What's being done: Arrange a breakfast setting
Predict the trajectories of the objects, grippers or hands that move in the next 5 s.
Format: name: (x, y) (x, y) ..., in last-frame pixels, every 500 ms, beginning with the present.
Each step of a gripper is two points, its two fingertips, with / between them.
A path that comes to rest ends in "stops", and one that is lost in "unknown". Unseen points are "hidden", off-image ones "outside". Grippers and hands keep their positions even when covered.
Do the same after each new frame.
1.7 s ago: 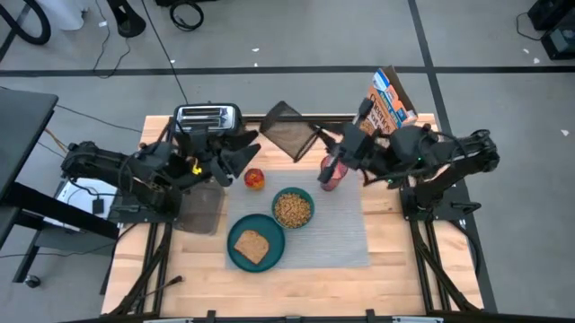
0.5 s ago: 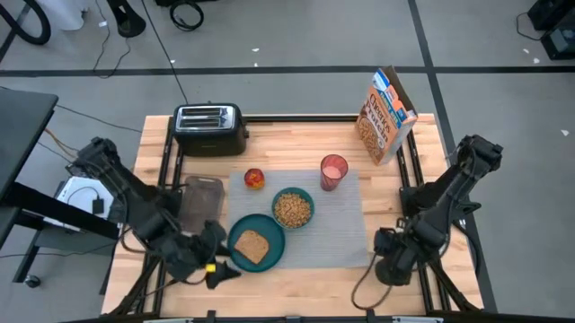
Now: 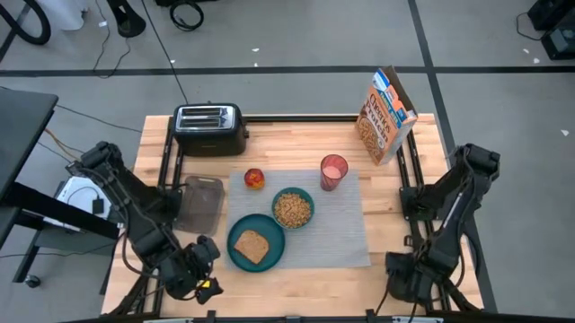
metal spoon: (155, 291) (155, 291) (155, 291) (155, 291) (155, 291) (160, 289) (170, 287) (180, 284) hidden (263, 200) (267, 189)
robot's left gripper: (211, 274)/(221, 293) (193, 278)/(203, 299) (169, 272)/(180, 294) (168, 275)/(176, 291) (166, 280)/(171, 291) (171, 284)/(173, 288) (174, 282)/(176, 286) (197, 274)/(198, 279) (234, 239)/(236, 244) (247, 192)/(249, 198) (245, 177)/(248, 185)
robot's right gripper: (407, 274)/(407, 272) (411, 288)/(410, 275) (396, 269)/(397, 254) (391, 266)/(393, 251) (388, 261)/(390, 247) (386, 258)/(387, 243) (383, 254)/(383, 239) (370, 254)/(371, 239) (318, 246)/(320, 231) (288, 207)/(291, 207) (294, 182)/(287, 187)

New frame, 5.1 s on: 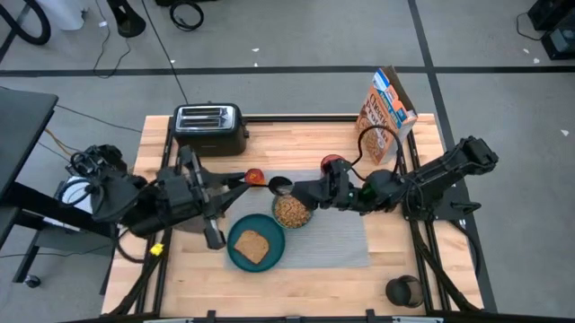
metal spoon: (269, 185) (278, 177) (283, 167) (320, 200) (353, 237) (346, 240) (343, 238) (336, 233) (333, 235) stops
robot's left gripper: (248, 175)/(251, 182) (265, 163)/(267, 170) (260, 165)/(264, 183) (196, 165)/(189, 196) (214, 170)/(213, 198) (221, 174)/(221, 201) (217, 186)/(215, 212) (220, 178)/(220, 203) stops
robot's right gripper: (293, 181)/(286, 187) (294, 173)/(291, 175) (292, 168)/(292, 168) (332, 170)/(331, 170) (362, 220)/(362, 219) (342, 221)/(342, 221) (347, 220)/(347, 219) (340, 217)/(341, 216) (342, 214)/(345, 208) (347, 232)/(347, 223) (341, 231)/(342, 222)

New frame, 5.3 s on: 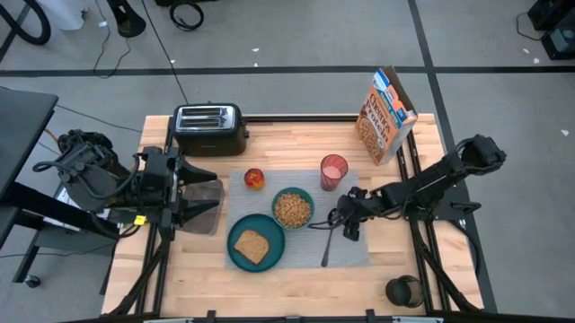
robot's left gripper: (220, 178)/(220, 202) (220, 178)/(220, 202) (220, 177)/(220, 201) (224, 178)/(226, 201) (225, 178)/(227, 201) (239, 186)/(243, 203) (239, 168)/(240, 169) (238, 168)/(239, 169) (222, 174)/(222, 176) (225, 188)/(225, 189) (227, 189)/(227, 190)
robot's right gripper: (337, 222)/(339, 213) (335, 234)/(337, 226) (332, 221)/(334, 212) (324, 221)/(326, 212) (324, 215)/(326, 206) (328, 222)/(326, 215) (348, 167)/(348, 164) (349, 153)/(350, 150) (365, 168)/(365, 165) (356, 186)/(356, 183) (356, 186)/(355, 182)

